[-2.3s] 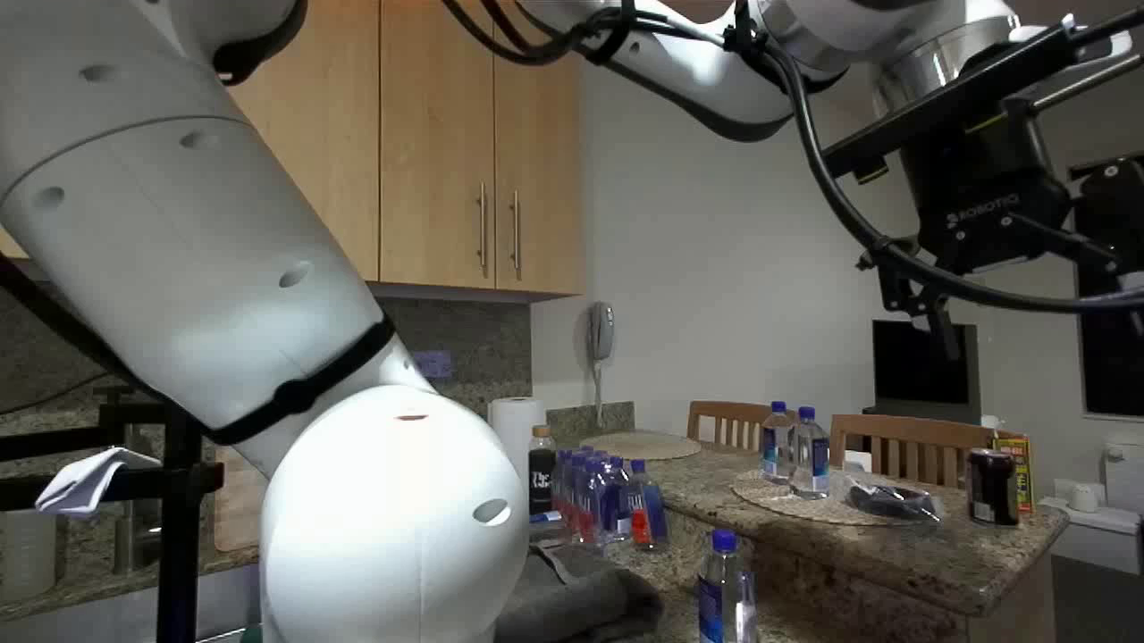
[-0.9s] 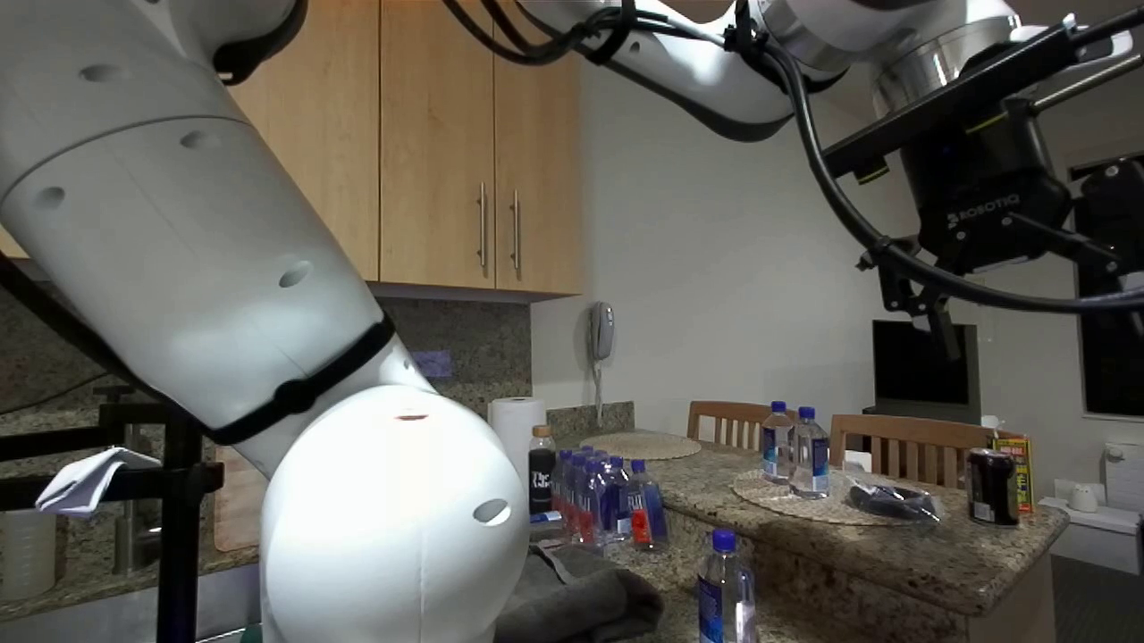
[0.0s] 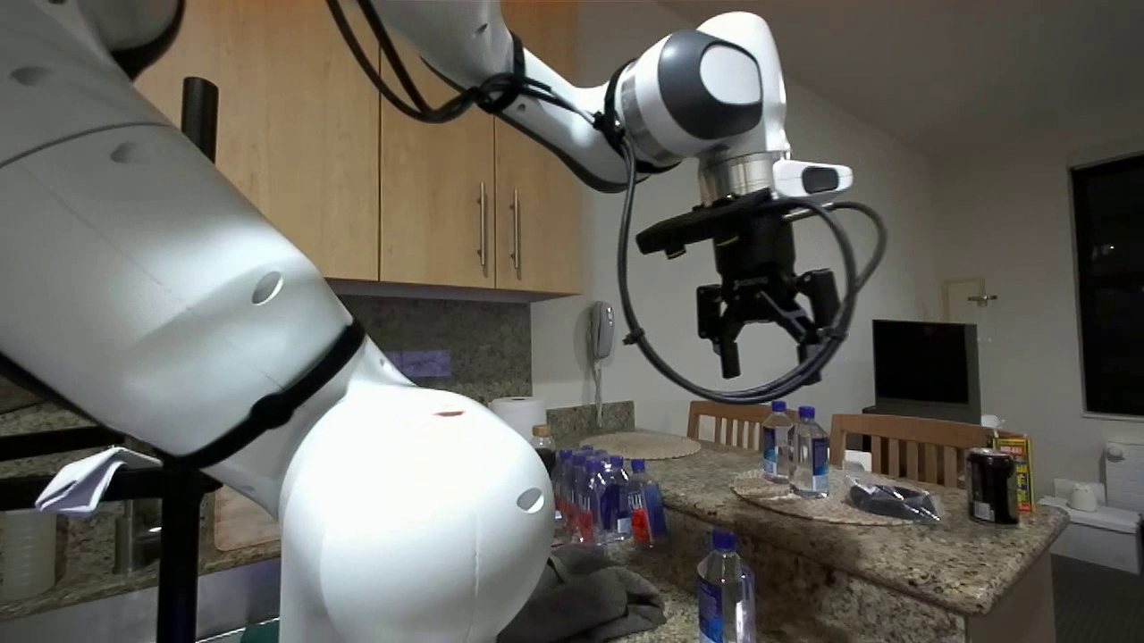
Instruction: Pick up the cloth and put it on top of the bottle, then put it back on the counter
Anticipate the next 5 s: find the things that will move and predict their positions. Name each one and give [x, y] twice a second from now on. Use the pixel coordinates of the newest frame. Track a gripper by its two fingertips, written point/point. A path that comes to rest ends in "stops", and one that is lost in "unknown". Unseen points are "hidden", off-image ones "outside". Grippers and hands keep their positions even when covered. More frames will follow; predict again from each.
gripper: [808, 384]/[735, 379] [706, 394]/[663, 391] [666, 416]/[623, 417] [678, 403]/[633, 402] [637, 440]/[590, 426] [580, 513]/[535, 490] [597, 567]/[554, 546] [595, 571]/[551, 552] [611, 586]/[568, 563] [625, 611]/[587, 577] [615, 612]/[584, 577]

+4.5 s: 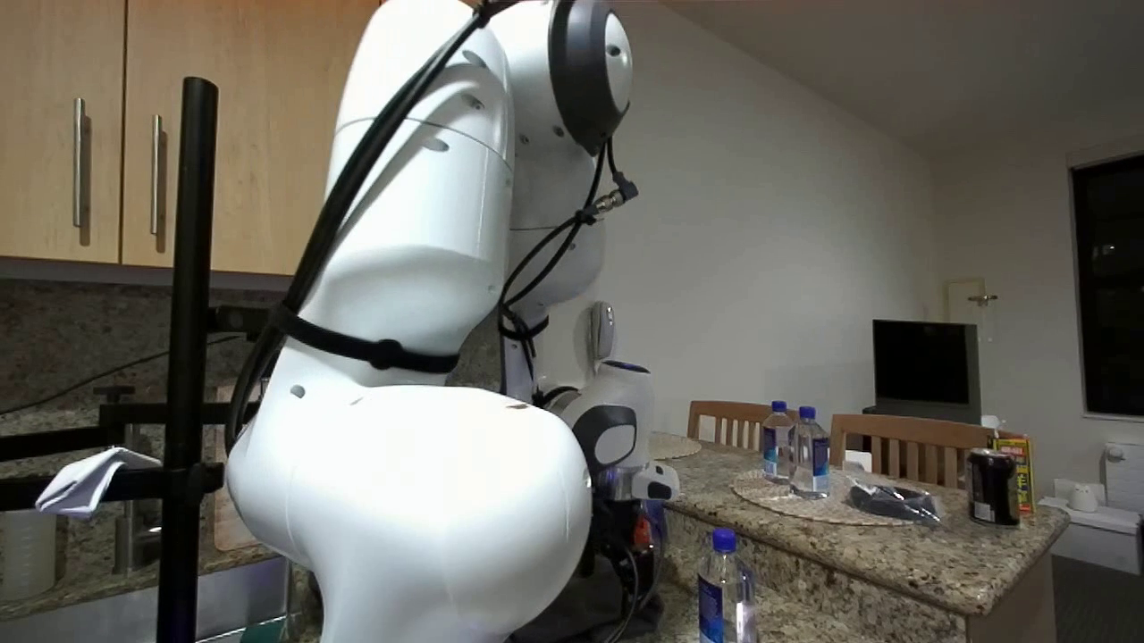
dark grey cloth: [568, 597] [568, 598] [568, 600] [574, 595] [580, 588] [607, 570] [634, 551] [663, 527] [677, 509] [689, 498] [699, 493]
gripper: [625, 610]/[588, 576] [616, 612]/[584, 576] [601, 610]/[584, 592] [583, 579]/[579, 576] [591, 543]/[587, 539] [620, 514]/[616, 511] [638, 477]/[634, 475] [658, 441]/[654, 439] [670, 429]/[666, 427] [682, 423]/[677, 420] [689, 418]/[684, 416]

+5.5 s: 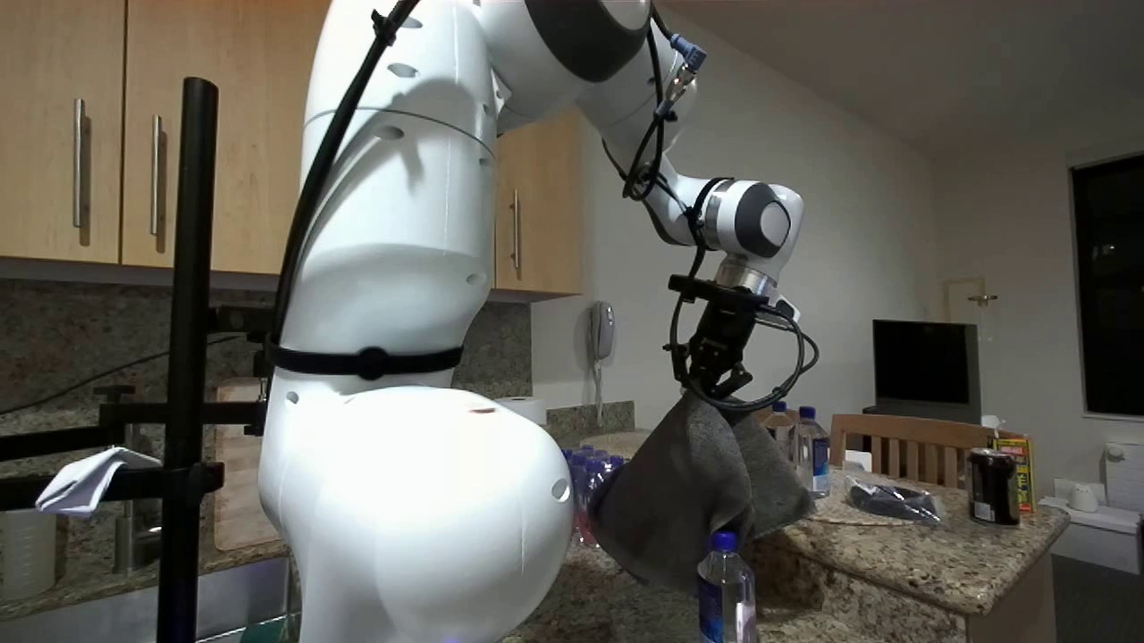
dark grey cloth: [699, 493] [682, 508] [685, 524] [693, 544] [703, 567] [713, 582] [720, 562] [725, 544] [729, 539] [741, 576] [756, 614]
clear water bottle with blue cap: [726, 602] [726, 602] [726, 602] [727, 602] [729, 603] [733, 604] [741, 604] [765, 609] [792, 616] [792, 616] hidden
gripper: [689, 418]/[684, 416] [681, 429]/[676, 426] [690, 445]/[685, 442] [699, 473]/[694, 469] [715, 519]/[710, 514] [721, 544]/[716, 539] [741, 497]/[737, 492] [735, 450]/[731, 446] [738, 443]/[734, 439] [759, 498]/[755, 494] [798, 579]/[795, 574]

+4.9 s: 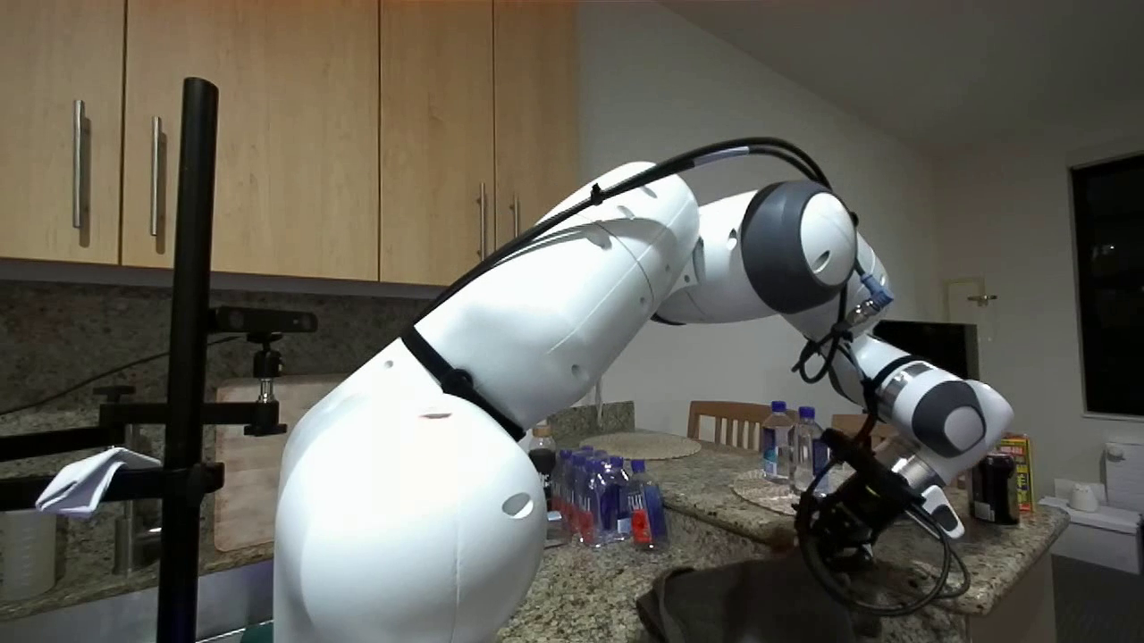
dark grey cloth: [753, 613] [777, 618] [783, 618] stops
gripper: [792, 571]/[788, 566] [847, 613]/[843, 609] [859, 633]/[842, 611] [896, 587]/[853, 550] [925, 486]/[867, 457] [941, 448]/[876, 423] [896, 450]/[833, 430] [836, 484]/[774, 471] [840, 484]/[777, 470] [840, 484]/[777, 470] [845, 503]/[781, 488]

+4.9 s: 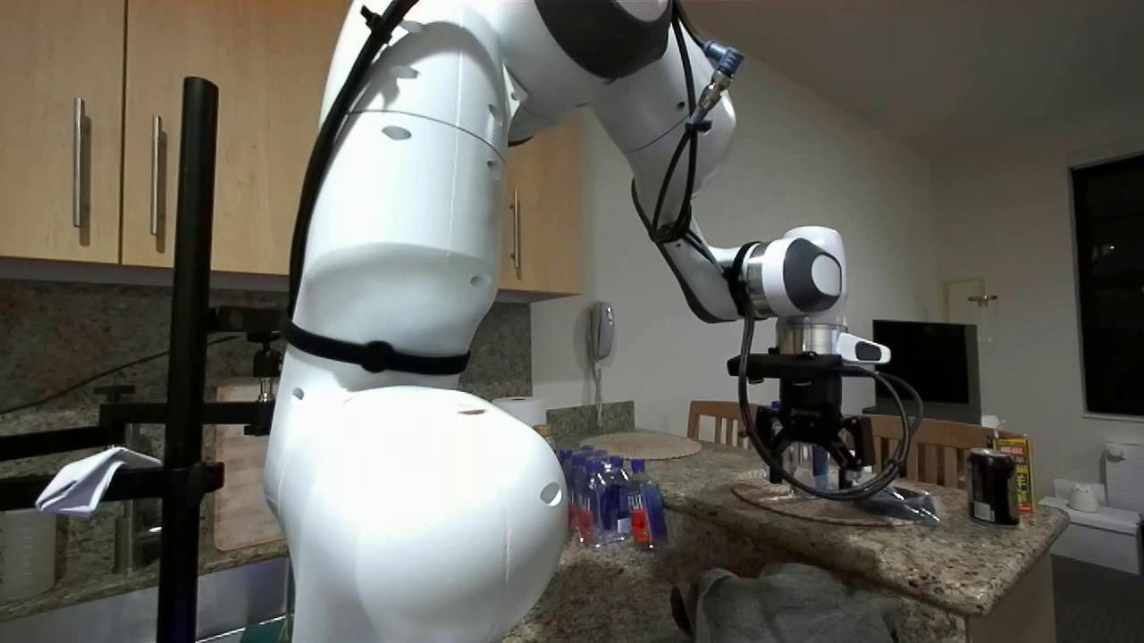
dark grey cloth: [788, 618] [788, 618] [788, 618] [788, 618] [788, 618] [788, 618] [784, 617] [776, 610] [768, 604] [759, 591] [744, 556]
gripper: [843, 500]/[780, 485] [853, 540]/[785, 520] [866, 588]/[798, 556] [899, 606]/[829, 571] outside/[849, 606] outside/[817, 606] [853, 635]/[817, 604] [833, 625]/[826, 618] [819, 599]/[814, 593] [785, 529]/[780, 526] [735, 460]/[731, 457]

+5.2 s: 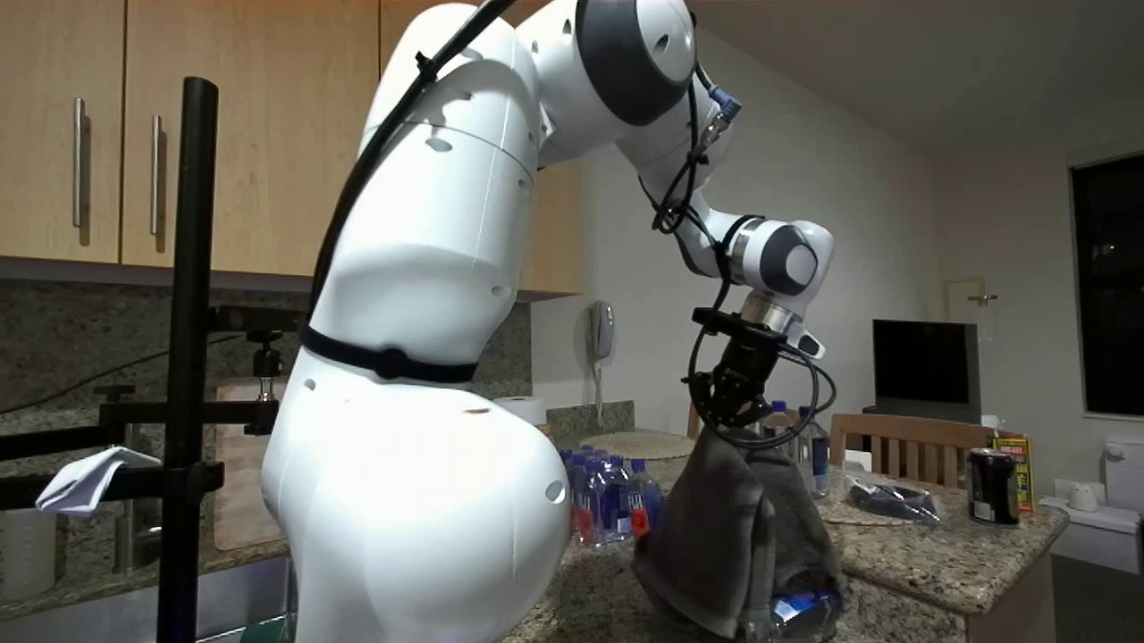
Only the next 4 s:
dark grey cloth: [738, 541] [675, 522] [616, 511] [588, 552] [588, 574] [594, 588] stops
gripper: [709, 445]/[705, 443] [650, 422]/[646, 420] [587, 437]/[583, 436] [582, 480]/[578, 478] [618, 542]/[611, 540] [665, 552]/[638, 547] [666, 522]/[625, 518] [628, 493]/[589, 489] [603, 493]/[562, 487]

